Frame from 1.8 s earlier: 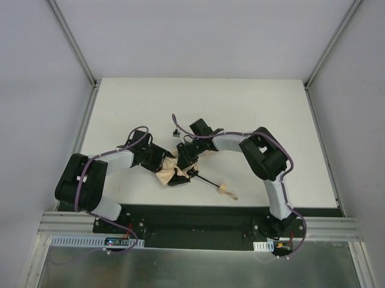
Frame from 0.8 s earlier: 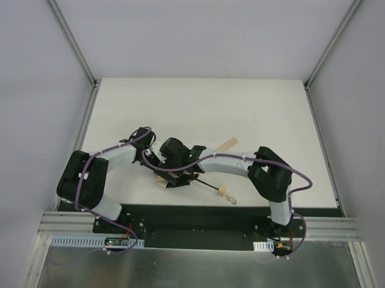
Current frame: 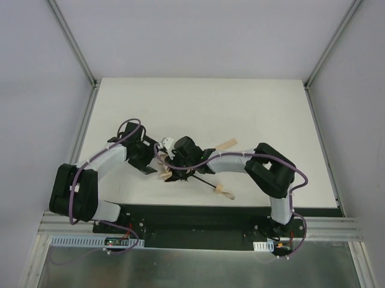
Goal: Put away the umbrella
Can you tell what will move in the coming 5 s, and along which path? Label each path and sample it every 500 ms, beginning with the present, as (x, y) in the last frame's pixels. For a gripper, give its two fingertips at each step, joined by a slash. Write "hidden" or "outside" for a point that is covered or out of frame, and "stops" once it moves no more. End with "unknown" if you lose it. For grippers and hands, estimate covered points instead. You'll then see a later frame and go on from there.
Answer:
robot's left gripper: (158, 169)/(168, 153) (158, 169)/(168, 151) (168, 173)/(175, 156) (172, 166)/(174, 161) (173, 167)/(176, 162) (172, 168)/(175, 163) (171, 168)/(173, 163) (163, 172)/(170, 155) (162, 173)/(169, 156) (166, 170)/(168, 166) (166, 171)/(168, 167)
robot's right gripper: (173, 170)/(175, 167) (172, 167)/(174, 166) (171, 171)/(173, 171) (173, 167)/(176, 168) (180, 167)/(190, 160) (173, 180)/(182, 166) (178, 170)/(182, 164) (173, 166)/(174, 165) (168, 171)/(168, 170) (170, 171)/(173, 170) (180, 171)/(190, 160)

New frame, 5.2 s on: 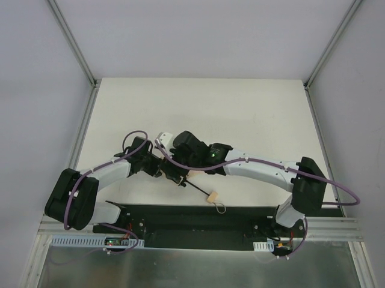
beige and black folding umbrella: (180, 174) (180, 174) (180, 174) (180, 175) (180, 175) (180, 176) (179, 176) (178, 175) (177, 174) (177, 172) (176, 154)
robot's left gripper: (165, 171)/(168, 167) (165, 172)/(167, 167) (163, 171)/(167, 163) (160, 175)/(171, 158) (167, 169)/(170, 164) (167, 174)/(170, 168) (165, 177)/(168, 170) (162, 179)/(170, 164) (164, 175)/(171, 162) (167, 167)/(170, 161) (164, 139)/(166, 133)
robot's right gripper: (168, 176)/(176, 161) (174, 182)/(180, 168) (174, 174)/(175, 172) (174, 176)/(175, 175) (173, 174)/(177, 174) (166, 177)/(176, 160) (173, 185)/(181, 169) (174, 176)/(176, 173) (172, 177)/(174, 175) (171, 172)/(180, 168) (187, 143)/(199, 140)

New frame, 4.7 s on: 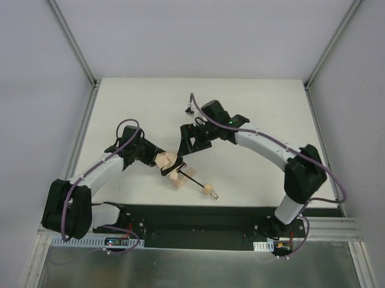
beige and black folding umbrella: (176, 168) (176, 141) (176, 118) (177, 108) (174, 109) (171, 132) (171, 142) (172, 144) stops
robot's left gripper: (164, 158)/(167, 152) (164, 127)/(166, 120) (165, 108)/(165, 101) (163, 96)/(162, 88) (162, 95)/(162, 88) (160, 117)/(162, 112) (161, 129)/(163, 124) (160, 131)/(163, 125) (162, 133)/(164, 128) stops
robot's right gripper: (178, 156)/(191, 152) (185, 149)/(196, 142) (179, 143)/(194, 131) (171, 133)/(172, 133) (163, 144)/(163, 144) (155, 149)/(155, 149) (157, 123)/(157, 123) (160, 122)/(161, 122) (165, 116)/(166, 117) (175, 115)/(176, 117) (184, 143)/(194, 131)

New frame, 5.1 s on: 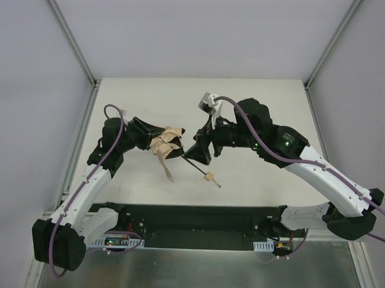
beige and black folding umbrella: (172, 146) (173, 136) (171, 128) (171, 124) (170, 122) (169, 118) (166, 96) (172, 114) (172, 162) (174, 167) (176, 168)
robot's left gripper: (163, 135)/(165, 129) (163, 127)/(164, 120) (163, 121)/(162, 114) (163, 116)/(162, 109) (159, 111)/(161, 105) (157, 108)/(160, 104) (150, 81)/(150, 75) (160, 99)/(162, 93) (159, 154)/(162, 147) (162, 159)/(165, 153) (166, 160)/(169, 154)
robot's right gripper: (185, 153)/(194, 137) (167, 155)/(175, 147) (168, 154)/(177, 145) (168, 150)/(176, 141) (186, 142)/(199, 130) (165, 147)/(177, 143) (159, 130)/(172, 120) (183, 134)/(200, 118) (170, 156)/(183, 139) (161, 156)/(171, 143) (165, 169)/(173, 155)

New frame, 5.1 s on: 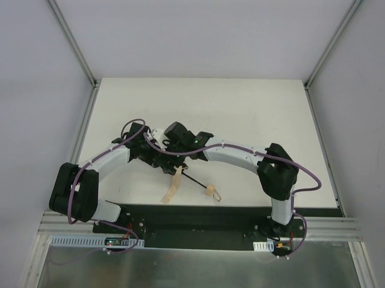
beige and black folding umbrella: (176, 169) (177, 170) (177, 171) (179, 173) (180, 173) (180, 171) (179, 169) (181, 170) (183, 171) stops
robot's left gripper: (166, 162)/(169, 155) (165, 166)/(168, 159) (164, 167)/(171, 154) (166, 164)/(169, 160) (166, 167)/(169, 161) (166, 171)/(169, 165) (164, 172)/(170, 159) (167, 166)/(171, 159) (170, 169)/(172, 164) (169, 171)/(172, 166) (168, 172)/(173, 160)
robot's right gripper: (165, 171)/(173, 157) (171, 169)/(174, 164) (169, 171)/(173, 167) (168, 172)/(171, 171) (169, 164)/(178, 157) (169, 178)/(176, 164) (170, 171)/(174, 165) (169, 170)/(172, 169) (173, 171)/(182, 165) (175, 174)/(179, 168) (174, 174)/(177, 171)

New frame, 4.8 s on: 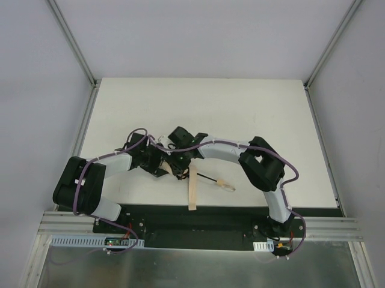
beige and black folding umbrella: (185, 169) (186, 172) (183, 170) (182, 142) (181, 114) (180, 113) (180, 112) (180, 112) (180, 114) (179, 109) (178, 113)
robot's left gripper: (168, 173)/(173, 161) (173, 168)/(175, 163) (170, 157)/(174, 152) (169, 104)/(173, 106) (171, 93)/(172, 100) (170, 79)/(171, 86) (172, 82)/(173, 88) (171, 93)/(172, 99) (169, 97)/(169, 104) (167, 89)/(169, 94) (168, 94)/(171, 96)
robot's right gripper: (176, 173)/(178, 169) (176, 176)/(178, 174) (182, 154)/(194, 151) (192, 127)/(203, 128) (196, 118)/(200, 120) (190, 123)/(191, 123) (191, 98)/(191, 98) (167, 81)/(167, 81) (173, 69)/(173, 69) (160, 98)/(160, 98) (161, 129)/(161, 129)

